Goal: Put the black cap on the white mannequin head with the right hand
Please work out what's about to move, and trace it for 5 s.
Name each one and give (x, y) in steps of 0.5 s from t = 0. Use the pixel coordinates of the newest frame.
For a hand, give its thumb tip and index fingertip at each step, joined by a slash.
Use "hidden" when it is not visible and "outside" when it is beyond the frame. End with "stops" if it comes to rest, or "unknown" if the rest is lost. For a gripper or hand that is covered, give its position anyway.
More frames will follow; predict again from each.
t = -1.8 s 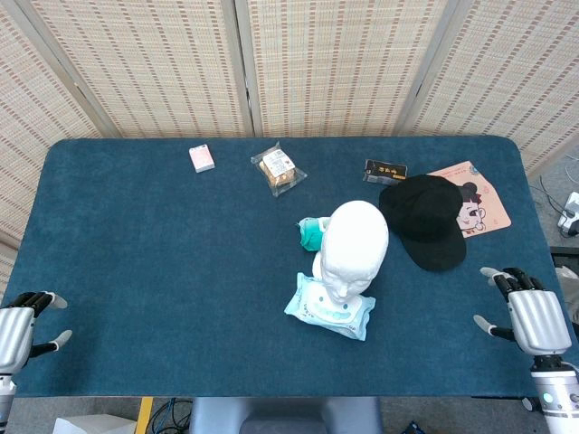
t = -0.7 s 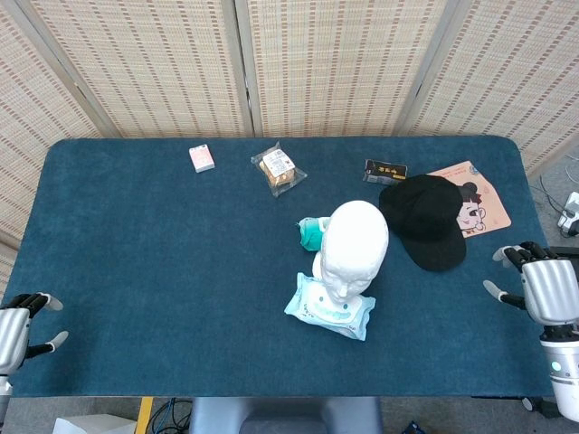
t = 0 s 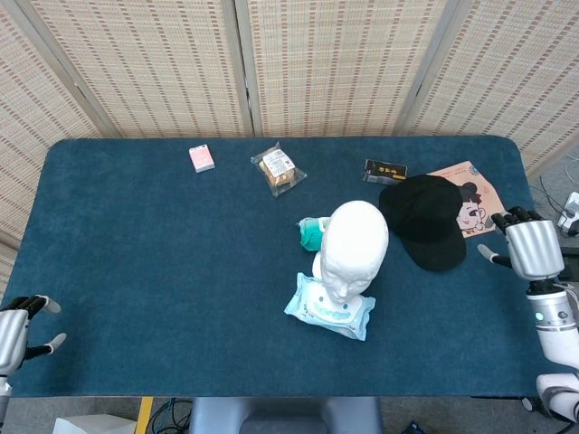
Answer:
black cap: (424, 220) (424, 220) (424, 220) (424, 220) (424, 220) (424, 220) (424, 220) (423, 217) (421, 209) (419, 196) (417, 188)
right hand: (479, 246)/(487, 225) (463, 259)/(469, 239) (454, 268)/(459, 248) (451, 270)/(456, 251) (449, 270)/(454, 251) (447, 270)/(451, 251) (447, 270)/(451, 251) (448, 267)/(453, 247) (448, 255)/(455, 233) (446, 241)/(454, 216) (443, 231)/(452, 209)

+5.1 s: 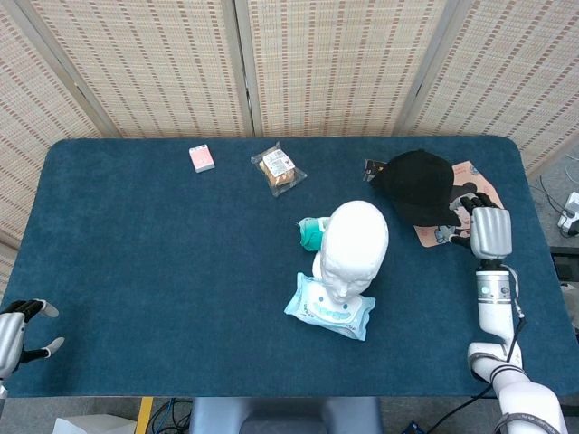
black cap: (417, 187) (417, 184) (416, 183) (423, 184) (445, 199) (447, 191) (418, 176) (386, 168) (363, 178) (363, 194) (362, 208)
left hand: (62, 339)/(57, 316) (62, 339)/(56, 316) (62, 340)/(56, 316) (62, 340)/(57, 317) (61, 341)/(55, 318) (58, 343)/(51, 319) (54, 343)/(47, 319) (50, 344)/(42, 319) stops
right hand: (442, 229)/(451, 208) (448, 222)/(452, 210) (447, 220)/(451, 211) (453, 212)/(457, 205) (468, 195)/(473, 188) (466, 178)/(471, 171) (432, 164)/(436, 156) (393, 162)/(396, 153) (359, 189)/(364, 168) (361, 216)/(361, 189) (354, 238)/(353, 214)

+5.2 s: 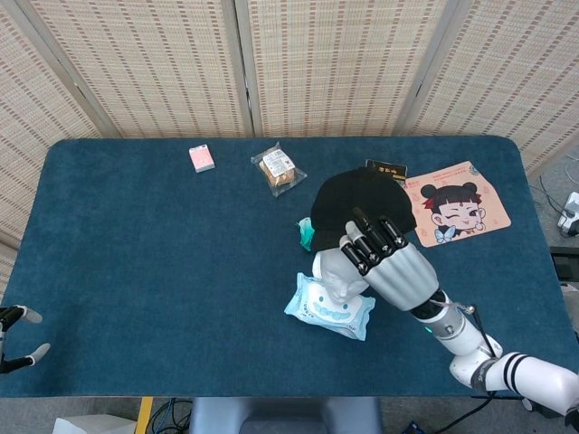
black cap: (361, 213) (357, 225) (353, 235) (351, 243) (350, 250) (351, 256) (351, 259) stops
right hand: (349, 246)/(348, 224) (338, 265)/(339, 246) (330, 279)/(330, 263) (325, 292)/(324, 277) (325, 300)/(324, 287) (325, 308)/(325, 295) (325, 314)/(323, 301) (326, 315)/(320, 304) (340, 319)/(325, 300) (379, 316)/(364, 289) (429, 304)/(419, 271)

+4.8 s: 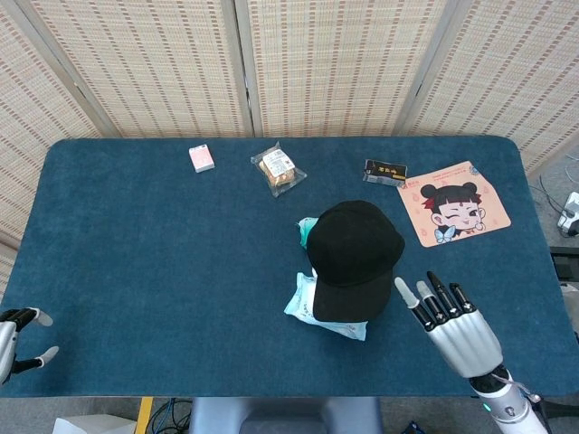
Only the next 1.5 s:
right hand: (412, 308)/(396, 278) (453, 301)/(450, 265) (485, 306)/(489, 276) (505, 313)/(511, 282)

